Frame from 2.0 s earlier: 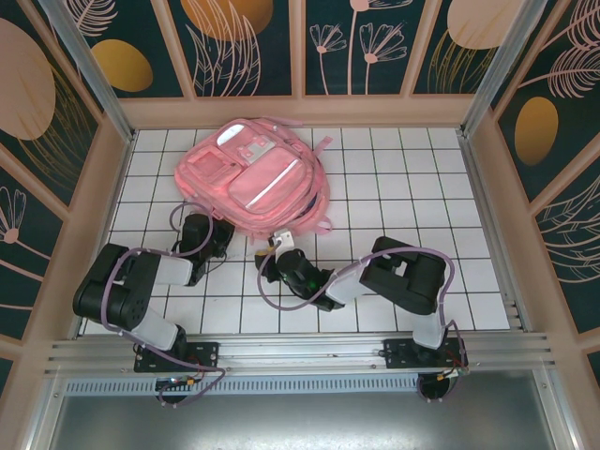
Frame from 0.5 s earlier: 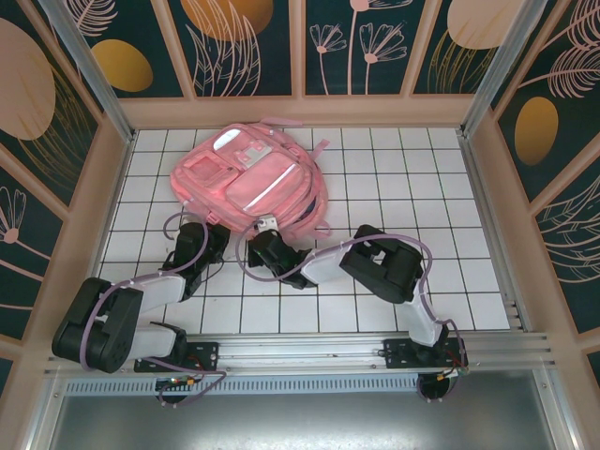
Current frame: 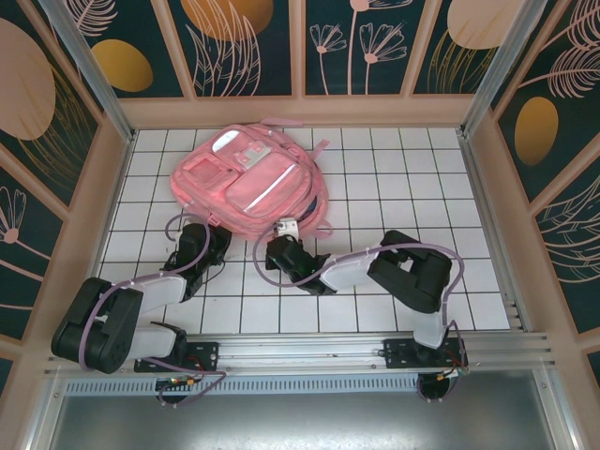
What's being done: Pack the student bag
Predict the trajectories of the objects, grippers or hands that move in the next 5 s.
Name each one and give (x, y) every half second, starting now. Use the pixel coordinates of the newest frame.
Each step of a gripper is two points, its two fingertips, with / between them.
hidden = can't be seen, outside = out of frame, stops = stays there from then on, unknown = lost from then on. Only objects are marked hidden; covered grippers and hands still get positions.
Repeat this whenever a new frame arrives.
pink backpack: (251, 183) (249, 185) (245, 188) (245, 188) (245, 188) (242, 191) (239, 193) stops
robot's left gripper: (227, 231)/(227, 231) (225, 232)/(225, 232) (211, 236)/(212, 234) (236, 251)/(244, 239) (273, 247)/(284, 232) (266, 240)/(267, 239) (251, 252)/(251, 251) stops
robot's right gripper: (274, 242)/(274, 242) (301, 237)/(301, 237) (314, 231)/(314, 231) (297, 245)/(297, 245) (297, 245)/(297, 245) (303, 240)/(303, 240) (296, 247)/(301, 245) (265, 259)/(273, 256) (267, 256)/(275, 253) (276, 255)/(276, 255) (296, 242)/(296, 242)

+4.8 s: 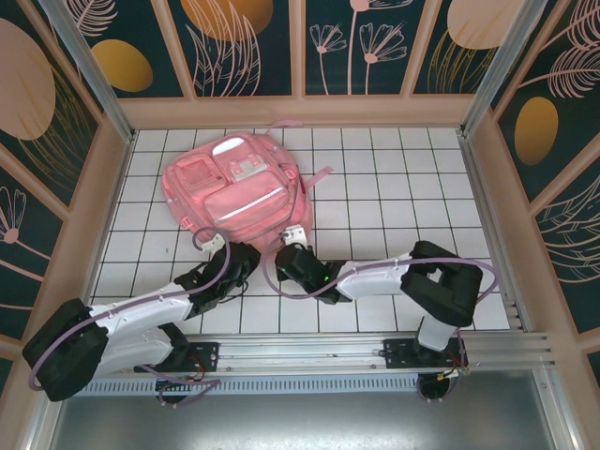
robot's left gripper: (254, 251)/(255, 250) (242, 255)/(243, 254) (230, 253)/(231, 252) (211, 247)/(224, 236) (247, 247)/(257, 235) (254, 252)/(262, 238) (250, 250)/(258, 235) (250, 251)/(259, 236) (250, 245)/(250, 244) (239, 248)/(240, 248) (234, 255)/(234, 254)
robot's right gripper: (285, 250)/(285, 250) (304, 231)/(304, 231) (320, 232)/(320, 232) (317, 246)/(322, 245) (308, 244)/(317, 242) (287, 241)/(297, 236) (278, 240)/(287, 235) (281, 240)/(281, 240) (285, 240)/(285, 240) (292, 225)/(292, 225) (289, 232)/(295, 229)

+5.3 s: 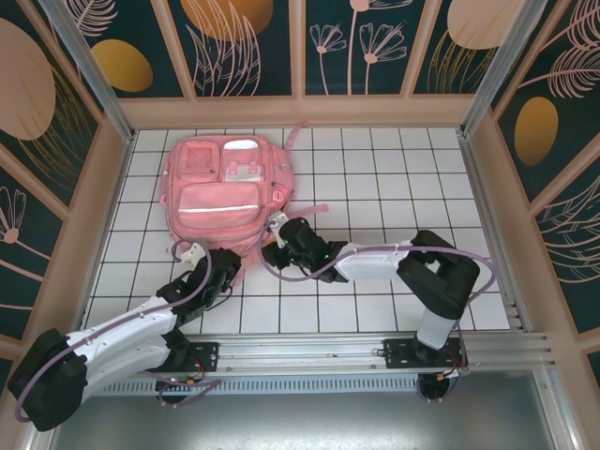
robot's right gripper: (266, 247)/(274, 241) (259, 251)/(269, 244) (260, 251)/(267, 247) (271, 248)/(272, 248) (270, 251)/(277, 248) (258, 253)/(266, 249) (259, 248)/(266, 245) (269, 247)/(269, 247) (273, 242)/(273, 242) (276, 240)/(278, 239) (262, 250)/(271, 245)

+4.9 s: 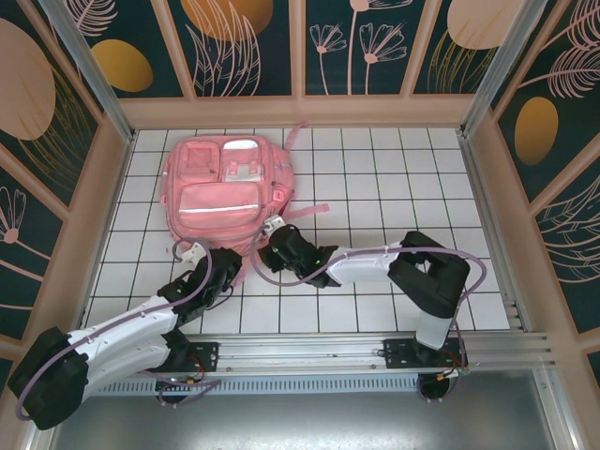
robot's right gripper: (264, 248)/(272, 243) (261, 248)/(271, 242) (267, 245)/(268, 244) (268, 246)/(269, 245) (268, 247)/(269, 246) (275, 243)/(276, 243) (259, 256)/(260, 256) (278, 245)/(278, 244) (262, 254)/(263, 254) (277, 245)/(277, 244) (277, 245)/(277, 244)

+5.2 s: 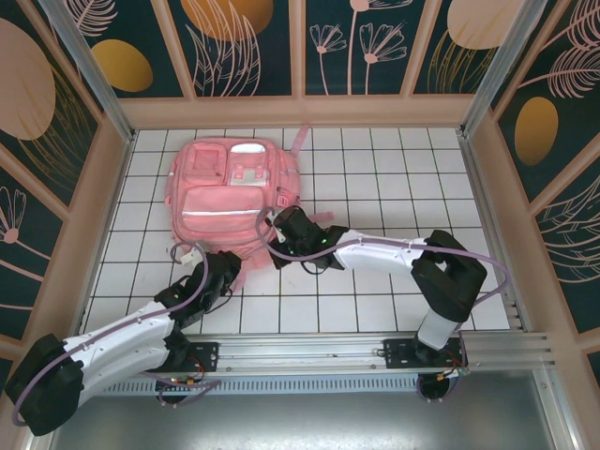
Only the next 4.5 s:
pink backpack: (233, 201) (234, 201) (236, 202) (237, 201) (241, 199) (249, 199) (255, 200) stops
robot's left gripper: (234, 256)/(235, 256) (232, 256)/(232, 256) (232, 258)/(232, 257) (227, 258)/(228, 258) (229, 259)/(229, 258) (261, 247)/(266, 243) (215, 210)/(245, 193) (139, 219)/(169, 199) (146, 219)/(178, 205) (153, 210)/(187, 201)
robot's right gripper: (273, 249)/(273, 248) (259, 257)/(259, 257) (294, 239)/(294, 239) (308, 223)/(308, 223) (307, 206)/(307, 206) (333, 188)/(343, 187) (372, 168)/(405, 175) (412, 185)/(446, 195) (411, 203)/(443, 211) (406, 202)/(437, 207)

